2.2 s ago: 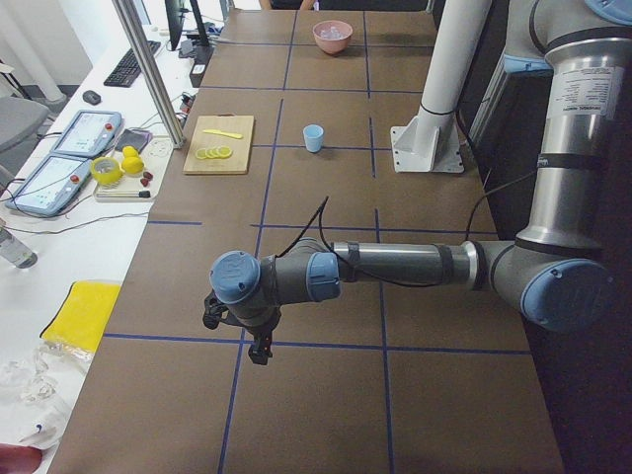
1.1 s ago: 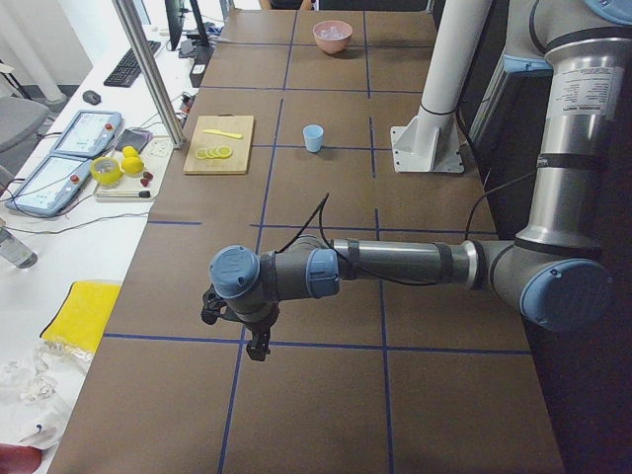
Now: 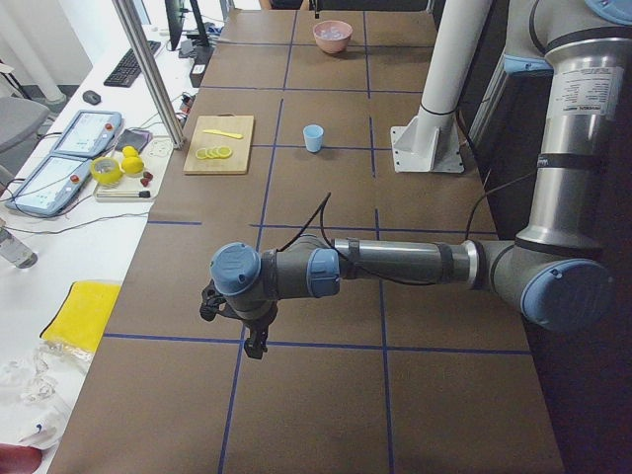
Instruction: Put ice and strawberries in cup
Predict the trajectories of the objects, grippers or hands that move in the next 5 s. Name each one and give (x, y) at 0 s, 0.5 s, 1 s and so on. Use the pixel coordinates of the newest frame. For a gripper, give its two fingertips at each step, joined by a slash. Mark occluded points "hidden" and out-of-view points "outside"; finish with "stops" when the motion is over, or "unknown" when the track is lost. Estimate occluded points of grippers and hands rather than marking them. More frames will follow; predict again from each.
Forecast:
clear ice cube: (327, 34) (327, 34) (327, 34) (327, 34) (327, 34) (327, 34) (327, 33) (326, 33) (326, 33) (318, 23) (307, 11)
robot's right gripper: (316, 16)/(310, 8) (320, 23)/(314, 16) (323, 27)/(318, 20) (325, 30)/(319, 24) (325, 31)/(320, 25) (326, 33)/(321, 27) (327, 33)/(322, 27) (327, 33)/(323, 27) (325, 32)/(323, 29) (323, 25)/(320, 22) (310, 8)/(308, 6)

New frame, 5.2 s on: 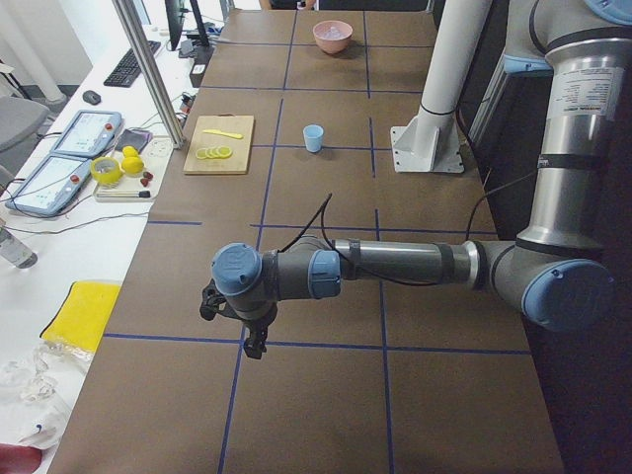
clear ice cube: (302, 5) (304, 34) (307, 62) (309, 91) (310, 113) (312, 122) (313, 126) hidden hidden hidden hidden
robot's left gripper: (263, 350)/(274, 313) (265, 351)/(275, 315) (266, 353)/(276, 316) (266, 358)/(276, 321) (263, 368)/(273, 330) (262, 368)/(272, 331) (263, 368)/(272, 331) (262, 368)/(272, 331) (260, 364)/(270, 327) (254, 350)/(263, 314) (252, 342)/(261, 306)
robot's right gripper: (303, 5)/(301, 2) (294, 17)/(293, 14) (297, 51)/(296, 49) (308, 89)/(308, 86) (311, 113)/(310, 109) (311, 123)/(309, 119) (313, 126)/(312, 122) (316, 129)/(313, 119) (304, 117)/(301, 102) (300, 77)/(296, 63) (307, 36)/(301, 25)

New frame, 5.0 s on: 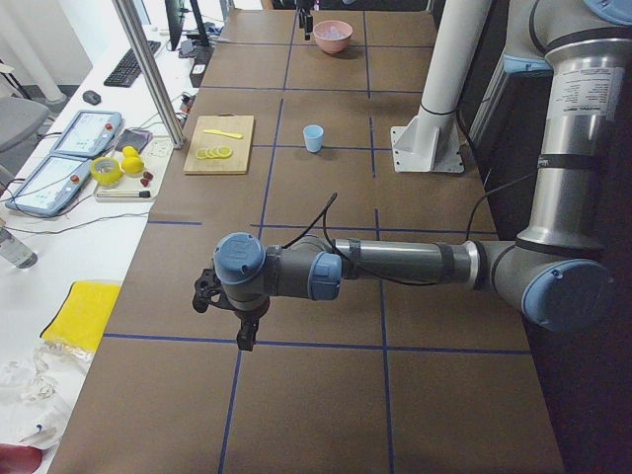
robot's left gripper: (252, 342)/(261, 306) (257, 338)/(265, 302) (262, 334)/(269, 298) stops
robot's right gripper: (306, 39)/(301, 27) (318, 15)/(311, 5) (330, 19)/(322, 10) (335, 23)/(329, 17) (337, 25)/(331, 20) (336, 26)/(331, 22) (336, 27)/(331, 23) (337, 28)/(332, 23) stops

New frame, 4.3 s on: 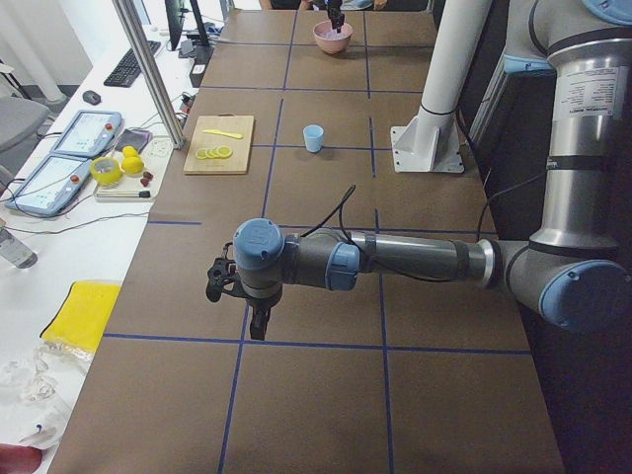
clear ice cube: (338, 34) (338, 34) (338, 34) (338, 34) (338, 34) (332, 25) (324, 18) (311, 25) (305, 41) (312, 77) (314, 100)
robot's right gripper: (338, 31)/(334, 27) (339, 32)/(334, 28) (339, 32)/(334, 28) (339, 32)/(335, 28) (337, 32)/(335, 30) (333, 26)/(331, 24) (324, 12)/(322, 11) (306, 11)/(304, 9) (305, 38)/(304, 36) (315, 80)/(314, 77) (319, 112)/(318, 109)

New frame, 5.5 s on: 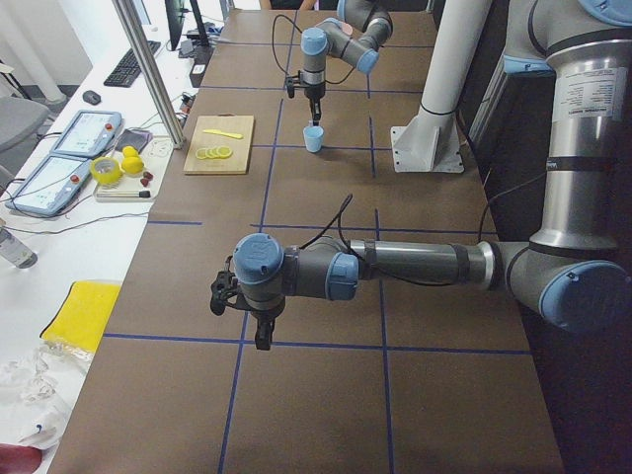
robot's right gripper: (315, 124)/(315, 121) (316, 127)/(315, 123) (317, 128)/(316, 123) (318, 130)/(315, 120) (313, 118)/(311, 107) (308, 71)/(305, 57) (309, 39)/(303, 26) (316, 22)/(308, 12) (328, 13)/(319, 4) (331, 20)/(322, 11) (333, 24)/(325, 17)

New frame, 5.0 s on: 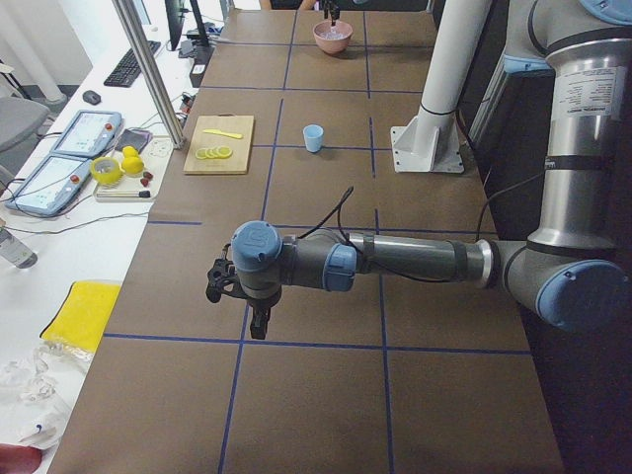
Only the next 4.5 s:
clear ice cube: (336, 32) (336, 32) (336, 32) (336, 32) (336, 32) (336, 32) (334, 30) (328, 24) (313, 20) (295, 39)
robot's right gripper: (333, 23)/(325, 16) (335, 28)/(327, 22) (335, 29)/(329, 23) (336, 30)/(330, 24) (336, 30)/(330, 24) (336, 30)/(330, 25) (334, 29)/(331, 27) (331, 21)/(328, 19) (311, 13)/(309, 11) (294, 37)/(292, 34)

